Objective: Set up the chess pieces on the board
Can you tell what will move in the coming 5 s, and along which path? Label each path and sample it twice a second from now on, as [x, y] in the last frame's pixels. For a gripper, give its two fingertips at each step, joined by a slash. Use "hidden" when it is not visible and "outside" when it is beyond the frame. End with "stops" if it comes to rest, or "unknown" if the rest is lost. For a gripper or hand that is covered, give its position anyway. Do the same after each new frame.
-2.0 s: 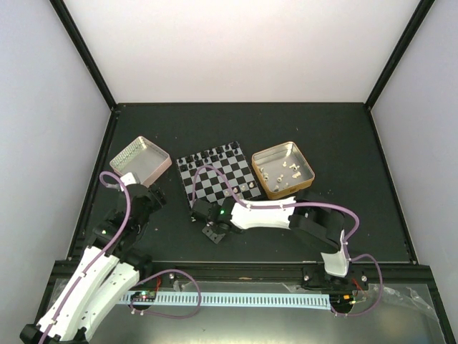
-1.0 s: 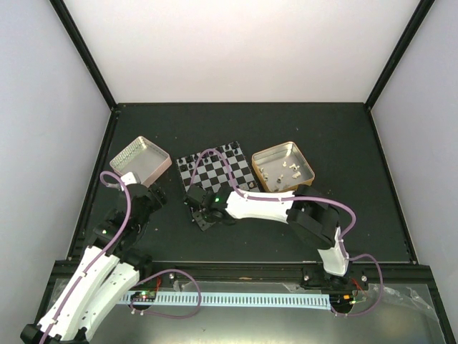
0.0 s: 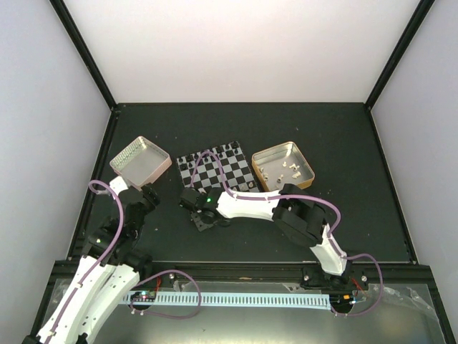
left gripper: [149, 186]/[158, 201] [154, 189]/[164, 204] [167, 191]/[174, 207] [184, 196]/[188, 208] [192, 199]/[193, 208] [192, 199]/[194, 208] [191, 200]/[193, 209] [190, 204]/[192, 214] [189, 206]/[191, 216] [188, 206]/[190, 216] [193, 205]/[195, 216]
right gripper: [192, 204]/[195, 208] [199, 205]/[202, 208] [210, 204]/[213, 208] [209, 204]/[214, 207] [209, 205]/[215, 207] [211, 206]/[219, 208] [212, 210]/[221, 213] [208, 221]/[216, 226] [205, 226]/[211, 232] [202, 227]/[208, 233] [208, 225]/[210, 229]

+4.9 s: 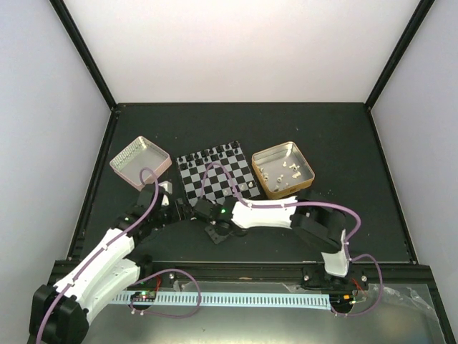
white chess pawn: hidden [217, 212] hidden hidden hidden [208, 199] [200, 186] hidden hidden hidden hidden
left gripper: [190, 206]/[192, 216] [210, 204]/[210, 215] [218, 205]/[217, 214] [219, 206]/[218, 212] [216, 206]/[216, 209] [208, 198]/[208, 201] [198, 191]/[198, 195] [195, 201]/[194, 204] [194, 201]/[194, 204] [194, 200]/[194, 204] [193, 197]/[194, 204]
right gripper: [206, 227]/[209, 231] [217, 211]/[217, 214] [217, 207]/[216, 211] [216, 207]/[215, 211] [215, 206]/[214, 212] [222, 195]/[222, 205] [241, 179]/[242, 191] [246, 179]/[246, 193] [245, 178]/[245, 193] [246, 177]/[246, 192] [253, 174]/[254, 188]

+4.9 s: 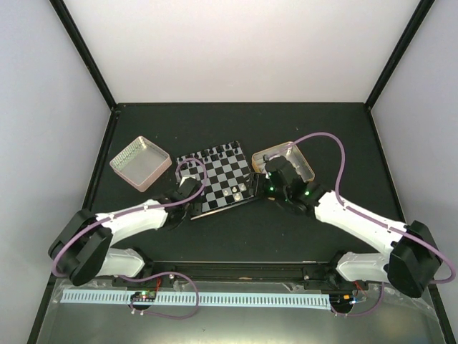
left gripper: [193, 199]/[195, 206] [192, 180]/[193, 192] [188, 172]/[190, 184] [187, 169]/[189, 181] [187, 169]/[189, 181] [183, 167]/[185, 180] [176, 163]/[179, 177] [169, 159]/[172, 175] stops
right gripper: [250, 176]/[251, 190] [270, 167]/[276, 174] [277, 164]/[284, 169] [281, 163]/[287, 166] [282, 162]/[287, 165] [269, 168]/[273, 171] [245, 179]/[248, 181] [221, 189]/[224, 191] [215, 193]/[219, 194] [214, 190]/[220, 191] [243, 175]/[250, 177]

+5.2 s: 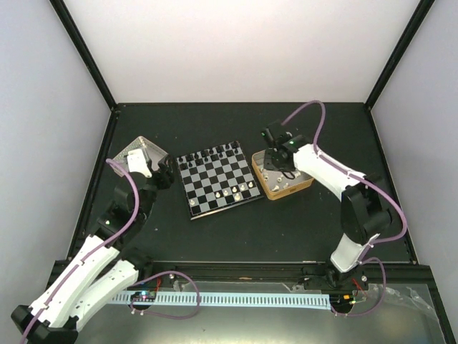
left gripper: [168, 158]/[172, 174] [172, 158]/[176, 174] [174, 158]/[178, 174] [175, 158]/[178, 174] [175, 158]/[179, 174] [180, 159]/[183, 175] [198, 159]/[199, 173] [228, 157]/[224, 166] [232, 156]/[229, 166] [236, 155]/[233, 166] [238, 157]/[237, 166]
right gripper: [269, 164]/[276, 167] [285, 166]/[293, 170] [289, 165]/[296, 169] [290, 165]/[296, 168] [290, 165]/[294, 168] [288, 162]/[291, 165] [273, 153]/[274, 156] [245, 152]/[246, 156] [240, 156]/[241, 160] [235, 159]/[236, 163] [231, 163]/[232, 166]

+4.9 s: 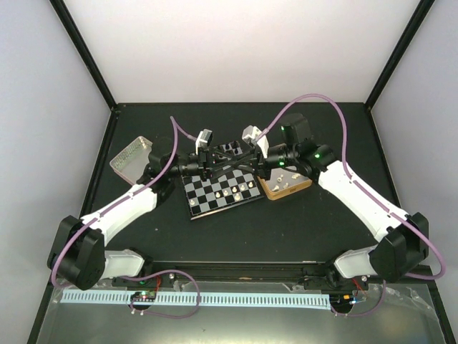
white chess pawn: hidden hidden [230, 171] hidden hidden hidden hidden hidden [210, 196] stops
left gripper: [239, 155]/[237, 166] [237, 162]/[236, 167] [232, 166]/[232, 170] [225, 173]/[224, 177] [218, 183]/[218, 187] [212, 193]/[211, 197] [210, 193]/[210, 199] [208, 184]/[207, 194] [204, 171]/[201, 183] [202, 166]/[199, 179] [202, 166]/[199, 179]
right gripper: [231, 162]/[232, 166] [232, 165]/[232, 169] [234, 166]/[234, 172] [241, 163]/[243, 171] [254, 158]/[255, 168] [267, 153]/[267, 165] [270, 153]/[270, 164] [271, 157]/[274, 166] [274, 166]/[281, 171] [277, 173]/[284, 176] [279, 173]/[284, 176]

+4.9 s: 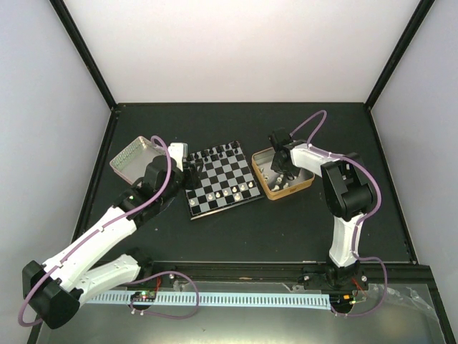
white chess pawn: [281, 176] hidden hidden hidden [238, 161] hidden hidden hidden [227, 165] hidden hidden
left gripper: [202, 166]/[199, 179] [202, 166]/[199, 179] [213, 161]/[211, 174] [225, 156]/[224, 167] [235, 153]/[234, 162] [237, 153]/[236, 161] [239, 153]/[238, 161] [240, 155]/[239, 161] [226, 162]/[225, 165] [207, 182]/[207, 186] [202, 196]/[201, 201]
right gripper: [278, 173]/[284, 176] [280, 173]/[283, 176] [266, 168]/[269, 171] [250, 163]/[252, 167] [238, 160]/[239, 164] [237, 159]/[238, 163] [237, 159]/[237, 162] [237, 156]/[236, 165] [242, 154]/[244, 166] [252, 147]/[256, 161] [258, 142]/[259, 158]

